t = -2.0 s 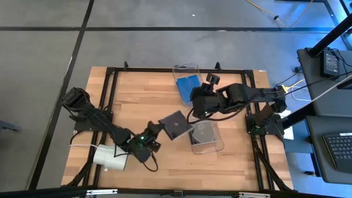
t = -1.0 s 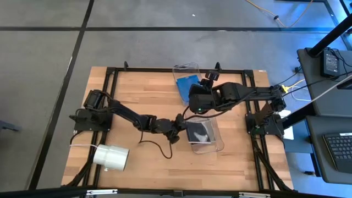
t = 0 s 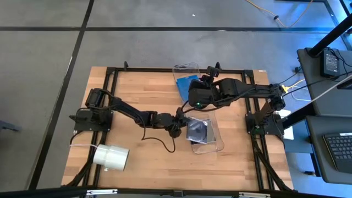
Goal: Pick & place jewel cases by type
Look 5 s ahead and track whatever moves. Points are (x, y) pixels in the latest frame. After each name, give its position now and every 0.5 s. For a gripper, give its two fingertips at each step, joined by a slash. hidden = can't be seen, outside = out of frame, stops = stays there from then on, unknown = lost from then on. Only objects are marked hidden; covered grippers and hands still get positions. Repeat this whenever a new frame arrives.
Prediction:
robot's left gripper: (191, 121)/(189, 124) (189, 123)/(188, 126) (184, 124)/(182, 127) (170, 125)/(169, 129) (157, 112)/(157, 116) (150, 104)/(150, 108) (149, 102)/(149, 106) (143, 97)/(143, 100) (139, 94)/(140, 98) stops
robot's right gripper: (198, 84)/(200, 78) (198, 84)/(201, 78) (198, 84)/(201, 78) (199, 89)/(202, 84) (201, 109)/(201, 104) (216, 104)/(217, 100) (221, 106)/(222, 101) (222, 106)/(223, 102) (222, 104)/(223, 99) (224, 102)/(225, 98) (221, 104)/(222, 100)

